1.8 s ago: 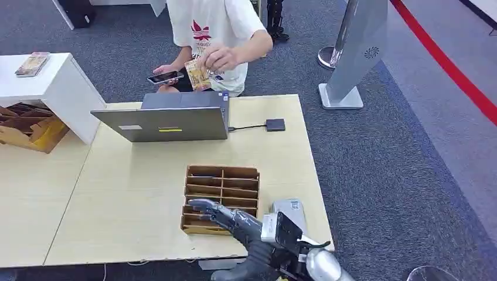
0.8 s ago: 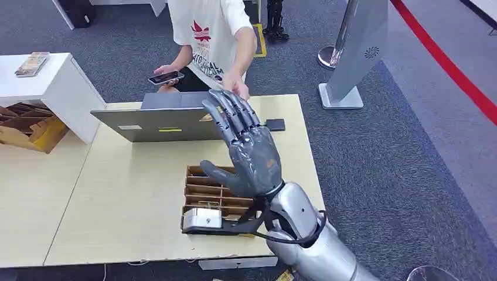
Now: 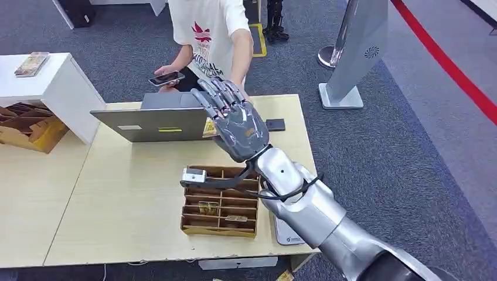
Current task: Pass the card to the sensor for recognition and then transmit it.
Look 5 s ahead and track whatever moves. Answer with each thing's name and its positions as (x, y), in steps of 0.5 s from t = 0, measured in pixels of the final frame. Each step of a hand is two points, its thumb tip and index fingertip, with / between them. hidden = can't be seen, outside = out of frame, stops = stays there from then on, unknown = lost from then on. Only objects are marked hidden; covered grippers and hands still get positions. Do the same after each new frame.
yellow printed card: (215, 124) (219, 123) (215, 131) (203, 157) (233, 167) (282, 189) (301, 199) (301, 206) (298, 213) (296, 218) (296, 219)
robot hand: (214, 137)/(192, 91) (215, 128)/(208, 117) (214, 133)/(211, 122) (210, 150)/(213, 138) (240, 161)/(244, 148) (288, 183)/(290, 172) (304, 196)/(307, 185) (303, 202)/(306, 191) (301, 207)/(303, 196) (299, 211)/(301, 200) (299, 211)/(301, 201)
human hand on the right: (225, 112)/(235, 116) (228, 113)/(237, 117) (229, 112)/(238, 115) (217, 94)/(221, 100) (198, 87)/(200, 99) (194, 85)/(194, 96) (193, 85)/(194, 97) (195, 86)/(195, 98) stops

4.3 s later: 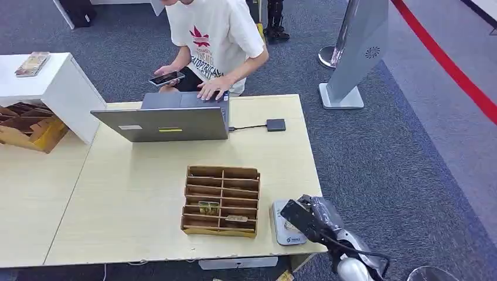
human hand on the right: (198, 86)/(197, 97) (198, 86)/(198, 97) (199, 86)/(199, 97) (198, 87)/(199, 98) (198, 87)/(199, 99) (208, 81)/(210, 93) (228, 98)/(231, 107) (222, 97)/(225, 108) (209, 93)/(211, 105) (197, 89)/(198, 103) (196, 87)/(197, 100)

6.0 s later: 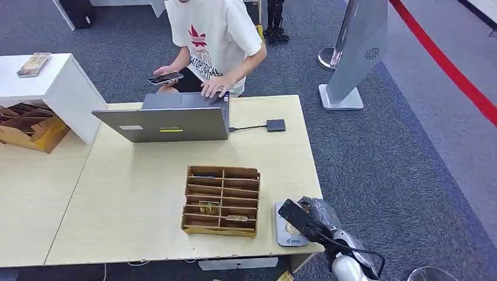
yellow printed card: (296, 220) (299, 204) (302, 189) (315, 176) (303, 161) (253, 115) (235, 88) (246, 97) (250, 100) stops
robot hand: (300, 211)/(301, 200) (302, 199)/(304, 188) (305, 186)/(307, 176) (319, 176)/(323, 166) (310, 161)/(314, 150) (258, 114)/(260, 102) (230, 97)/(231, 77) (223, 128)/(221, 86) (212, 172)/(223, 113) (213, 192)/(218, 162) (207, 197)/(203, 189)
human hand on the right: (201, 85)/(203, 95) (215, 92)/(219, 102) (230, 98)/(236, 109) (235, 101)/(241, 111) (231, 100)/(237, 111) (230, 93)/(240, 109) (232, 88)/(243, 97) (243, 97)/(253, 106) (242, 99)/(255, 109) stops

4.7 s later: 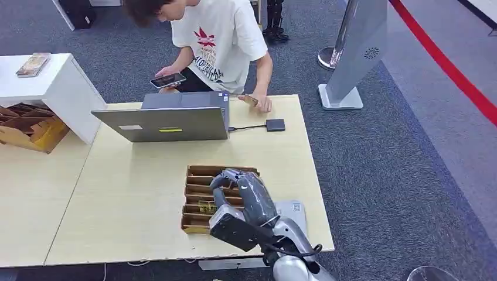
tan printed card: hidden hidden hidden hidden hidden (241, 186) (243, 185) (246, 182) (244, 164) (279, 127) (270, 108)
robot hand: (217, 191)/(213, 185) (200, 202)/(197, 191) (203, 197)/(200, 183) (212, 187)/(209, 173) (225, 180)/(225, 172) (235, 183)/(235, 173) (239, 183)/(238, 174) (241, 181)/(240, 174) (241, 165)/(241, 158) (289, 135)/(293, 130) (277, 115)/(280, 109)

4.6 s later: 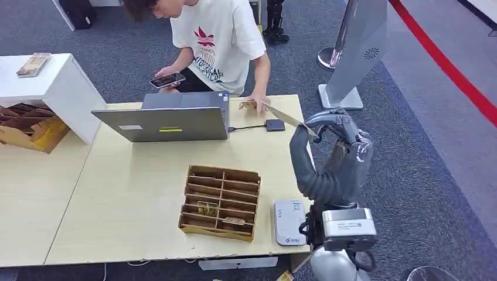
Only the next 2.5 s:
yellow printed card: (250, 105) (249, 108) (249, 111) stops
tan printed card: (288, 119) (265, 105) (243, 91) (229, 81) (238, 94) (252, 116)
robot hand: (301, 128)/(306, 123) (271, 111)/(274, 105) (241, 95)/(241, 87) (222, 84)/(220, 75) (204, 102)/(198, 82) (180, 132)/(171, 95)
human hand on the right: (239, 106)/(259, 113) (236, 97)/(251, 105) (233, 88)/(243, 97) (232, 80)/(240, 88) (242, 89)/(249, 94) (256, 108)/(261, 111)

